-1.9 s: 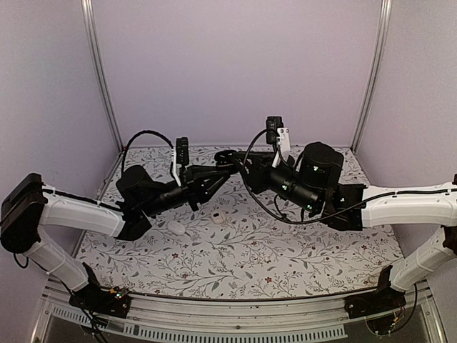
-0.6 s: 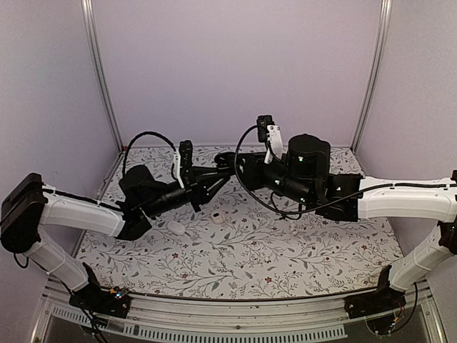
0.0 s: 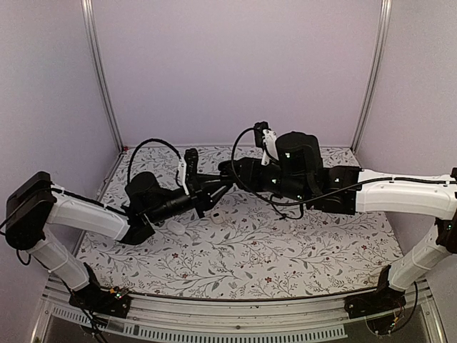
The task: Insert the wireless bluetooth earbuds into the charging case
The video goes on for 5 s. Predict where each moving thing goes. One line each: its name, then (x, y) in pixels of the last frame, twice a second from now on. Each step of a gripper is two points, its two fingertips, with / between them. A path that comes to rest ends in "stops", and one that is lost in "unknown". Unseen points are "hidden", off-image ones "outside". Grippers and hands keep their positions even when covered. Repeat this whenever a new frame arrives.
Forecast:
black charging case: (229, 171) (229, 170) (229, 173) (232, 177) stops
black earbud: (233, 168) (233, 168) (235, 170) (239, 174) stops
robot's left gripper: (228, 179)/(231, 183) (228, 178)/(231, 182) (229, 181)/(232, 185) (229, 185)/(232, 190) (231, 187)/(233, 192) stops
robot's right gripper: (227, 168)/(238, 169) (226, 170)/(244, 174) (233, 166)/(254, 171) (247, 160)/(261, 165) (252, 167)/(262, 168) (246, 174)/(254, 174) (245, 173)/(251, 174) (243, 173)/(248, 173) (241, 173)/(245, 173) (242, 174)/(246, 174) (240, 174)/(251, 176)

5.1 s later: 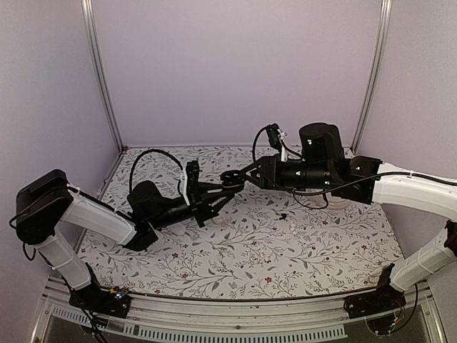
robot's right gripper: (241, 173)/(250, 175) (241, 169)/(251, 171) (240, 172)/(250, 173) (239, 174)/(247, 175) (239, 175)/(246, 176) (240, 175)/(245, 176) (241, 176)/(245, 176) (242, 177)/(246, 177) (248, 170)/(252, 170) (249, 168)/(253, 168) (248, 175)/(252, 174)

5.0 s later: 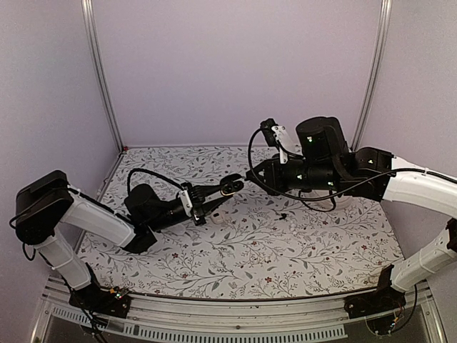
black charging case: (231, 184) (231, 186) (231, 186) (231, 186) (232, 179) (235, 176) (238, 177) (240, 177) (244, 183) (246, 188) (246, 188)
black earbud: (246, 179) (243, 182) (239, 185) (236, 186) (235, 181) (237, 178) hidden hidden hidden hidden hidden
robot's left gripper: (228, 187)/(231, 195) (228, 189)/(231, 196) (228, 189)/(231, 196) (227, 189)/(230, 196) (228, 183)/(232, 189) (230, 180)/(234, 187) (235, 181)/(239, 187) (237, 180)/(242, 186) (244, 187)/(248, 192) (245, 194)/(250, 198) (244, 193)/(249, 197)
robot's right gripper: (248, 175)/(252, 174) (245, 179)/(249, 177) (242, 183)/(245, 181) (239, 185)/(243, 184) (236, 178)/(240, 177) (240, 179)/(244, 179) (238, 177)/(243, 178) (238, 177)/(242, 178) (243, 183)/(248, 184) (244, 190)/(249, 191) (240, 192)/(248, 194)

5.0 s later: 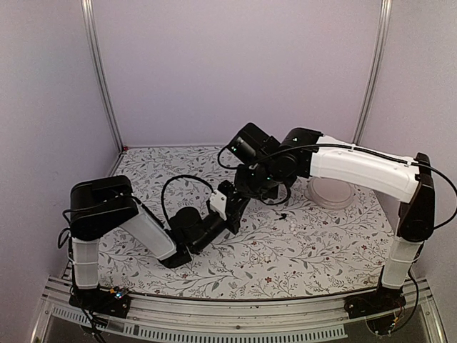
black charging case: (246, 188) (246, 188) (243, 186) (224, 182) (214, 187) (213, 191) (213, 195) (214, 197) (216, 197) (216, 199) (220, 202)
black earbud: hidden hidden hidden hidden (219, 186) (218, 191) (218, 195) (219, 197) (221, 197) (221, 199) (225, 202)
robot's left gripper: (244, 193)/(249, 197) (244, 193)/(249, 196) (245, 194)/(249, 198) (222, 185)/(226, 188) (213, 196)/(215, 202) (212, 200)/(213, 206) (212, 202)/(213, 207) (213, 203)/(214, 209) (215, 204)/(215, 209) (215, 205)/(216, 210) (218, 208)/(219, 213)
robot's right gripper: (241, 191)/(248, 193) (238, 193)/(248, 195) (248, 187)/(262, 190) (291, 199)/(303, 203) (283, 205)/(293, 207) (283, 207)/(291, 207) (281, 212)/(288, 211) (282, 214)/(289, 214) (281, 213)/(286, 213) stops

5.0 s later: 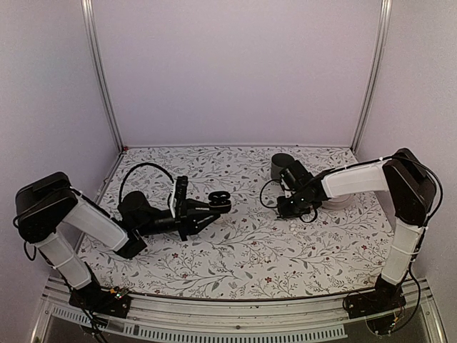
black charging case: (220, 202) (224, 201) (224, 201) (229, 202) (233, 203) (233, 204) (233, 206) (232, 206) (231, 206) stops
black earbud: (225, 202) (228, 201) (228, 201) (233, 202) (238, 203) hidden hidden hidden hidden hidden hidden
black earbud: (280, 216) (280, 211) (279, 209) (268, 204) (258, 201) (249, 203) (240, 206) (234, 206) (231, 205) hidden hidden
robot's left gripper: (218, 208)/(219, 213) (221, 207)/(222, 212) (221, 207)/(222, 211) (227, 209)/(227, 212) (230, 210)/(229, 212) (226, 217)/(224, 221) (229, 214)/(227, 217) stops
robot's right gripper: (282, 213)/(285, 213) (282, 207)/(285, 206) (279, 202)/(283, 201) (265, 186)/(269, 184) (257, 192)/(262, 189) (251, 187)/(255, 183) (243, 193)/(248, 188) (240, 200)/(243, 195) (238, 204)/(242, 198) (237, 206)/(241, 200) (237, 207)/(240, 201)

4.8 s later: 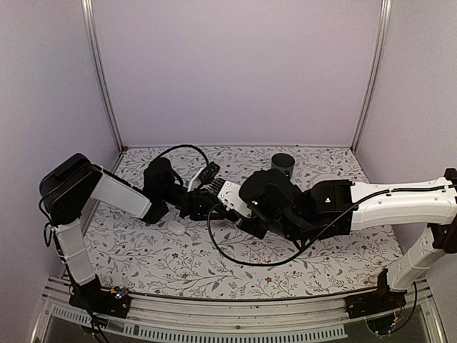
black charging case: (230, 209) (230, 209) (230, 209) hidden hidden (235, 193) (239, 197) (236, 193) (228, 181) (218, 182) (214, 186)
robot's left gripper: (228, 214)/(225, 216) (228, 214)/(225, 216) (230, 210)/(227, 212) (231, 205)/(229, 207) (232, 198)/(231, 201) (231, 195)/(231, 200) (236, 202)/(236, 208) (232, 194)/(233, 198) (225, 186)/(227, 185) (212, 190)/(214, 188) (209, 191)/(214, 186)
robot's right gripper: (237, 207)/(240, 201) (234, 210)/(237, 204) (229, 218)/(233, 208) (229, 219)/(235, 206) (246, 189)/(257, 180) (248, 176)/(257, 176) (237, 187)/(243, 188) (252, 174)/(260, 175) (267, 178)/(277, 180) (272, 183)/(281, 184) (275, 185)/(284, 186)

